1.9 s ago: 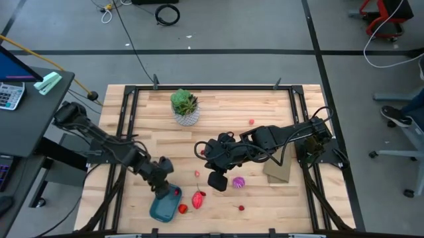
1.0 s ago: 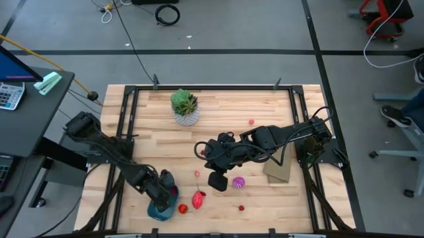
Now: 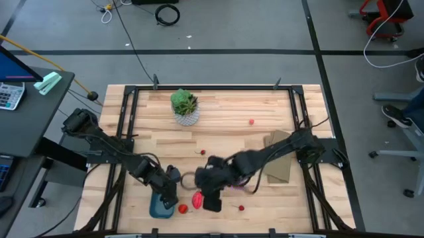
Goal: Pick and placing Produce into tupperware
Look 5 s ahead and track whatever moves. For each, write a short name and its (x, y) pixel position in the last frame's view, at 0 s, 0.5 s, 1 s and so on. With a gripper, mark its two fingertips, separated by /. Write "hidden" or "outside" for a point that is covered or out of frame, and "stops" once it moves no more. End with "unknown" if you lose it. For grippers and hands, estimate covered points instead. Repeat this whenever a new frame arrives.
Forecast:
red strawberry: (183, 209) (183, 209) (183, 209) (183, 209) (183, 209) (183, 209) (183, 209) (182, 209) (181, 207) (176, 202) (169, 195)
large pink-red fruit: (197, 200) hidden hidden hidden hidden (206, 193) (207, 193) (207, 194) (207, 194) hidden (209, 194)
robot's left gripper: (172, 193)/(175, 199) (176, 179)/(179, 185) (179, 174)/(182, 180) (177, 161)/(180, 166) (180, 152)/(183, 157) (180, 152)/(182, 157) (180, 152)/(182, 157) (180, 152)/(182, 157) (180, 152)/(182, 157) (179, 151)/(181, 156) (172, 141)/(174, 146)
robot's right gripper: (203, 194)/(204, 185) (194, 220)/(193, 211) (193, 220)/(192, 211) (193, 218)/(192, 210) (189, 217)/(187, 209) (190, 217)/(188, 209) (189, 216)/(188, 209) (189, 214)/(188, 210) (189, 212)/(189, 212) (181, 205)/(181, 205) (171, 198)/(171, 198)

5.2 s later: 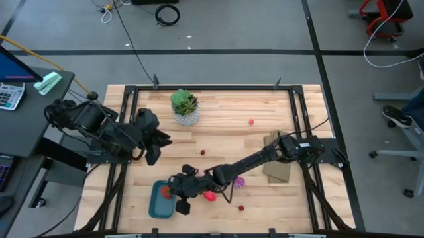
robot's left gripper: (170, 138)/(172, 142) (170, 137)/(172, 141) (170, 136)/(172, 142) (170, 136)/(172, 141) (170, 136)/(172, 141) (171, 131)/(173, 136) (170, 130)/(172, 135) (188, 150)/(190, 154) (191, 148)/(193, 152) stops
robot's right gripper: (169, 191)/(169, 191) (171, 192)/(171, 192) (173, 190)/(173, 190) (173, 188)/(174, 186) (169, 180)/(171, 174) (187, 162)/(189, 157) (224, 152)/(230, 146) (223, 154)/(230, 147) (223, 161)/(229, 154) (221, 158)/(227, 151) (220, 157)/(227, 150)

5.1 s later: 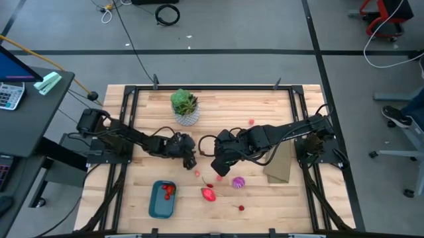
red cherry with stem: (203, 152) (203, 152) (203, 152) (203, 152) (203, 154) (203, 157) (203, 159) (180, 179) (160, 198) hidden hidden
robot's left gripper: (194, 148)/(196, 152) (195, 145)/(197, 148) (196, 144)/(199, 147) (198, 145)/(200, 148) (201, 145)/(203, 148) (201, 147)/(201, 147) (203, 152)/(203, 152) (181, 170)/(181, 170) (158, 187)/(158, 188) (158, 188)/(159, 189) (159, 188)/(160, 192)

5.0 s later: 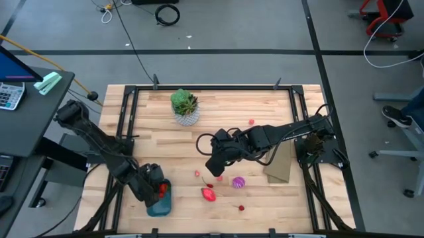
pink raspberry: (251, 122) hidden hidden (251, 122) (251, 122) (251, 122) (250, 122) hidden hidden hidden (164, 171)
robot's left gripper: (159, 188)/(160, 192) (171, 171)/(171, 175) (178, 150)/(178, 154) (177, 150)/(177, 153) (177, 150)/(177, 153) (178, 147)/(178, 150) (178, 147)/(178, 150) (178, 147)/(178, 150) (172, 144)/(172, 146) (155, 129)/(155, 130) (150, 119)/(150, 120)
robot's right gripper: (213, 157)/(219, 150) (229, 138)/(237, 131) (244, 129)/(253, 125) (246, 120)/(255, 118) (247, 122)/(256, 119) (248, 124)/(256, 122) (247, 122)/(253, 121) (244, 126)/(248, 125) (219, 134)/(222, 133) (187, 158)/(189, 156) (158, 173)/(159, 169)

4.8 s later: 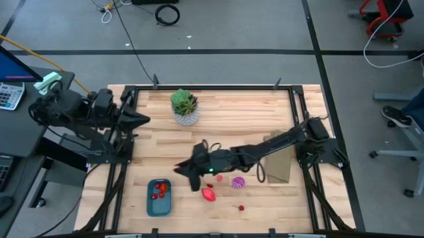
pink raspberry: (176, 168) (159, 177) (162, 187) (166, 192) (167, 197) (165, 207) stops
robot's left gripper: (150, 119)/(150, 120) (150, 119)/(150, 120) (152, 122)/(152, 123) (153, 123)/(153, 124) (153, 123)/(153, 124) (153, 124)/(153, 125) (154, 126)/(154, 127) stops
robot's right gripper: (173, 170)/(174, 166) (154, 183)/(155, 178) (163, 192)/(164, 188) (165, 194)/(166, 190) (164, 193)/(165, 188) (162, 188)/(165, 180) (193, 175)/(199, 170) stops

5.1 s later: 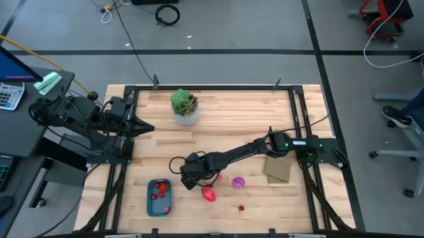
pink raspberry: hidden hidden hidden (166, 194) (164, 187) (165, 192) (166, 201) (167, 206) stops
robot's left gripper: (154, 128)/(154, 129) (154, 128)/(154, 129) (154, 128)/(154, 129) (154, 128)/(154, 129) (154, 128)/(154, 129) (154, 128)/(154, 129) (154, 128)/(154, 129) (157, 129)/(156, 130) (162, 132)/(162, 134) stops
robot's right gripper: (194, 172)/(198, 169) (189, 172)/(191, 169) (173, 178)/(176, 176) (167, 197)/(167, 194) (165, 190)/(165, 186) (165, 190)/(165, 184) (170, 183)/(173, 177) (213, 179)/(217, 173) (217, 179)/(221, 173) (220, 181)/(224, 175) (219, 182)/(223, 177)

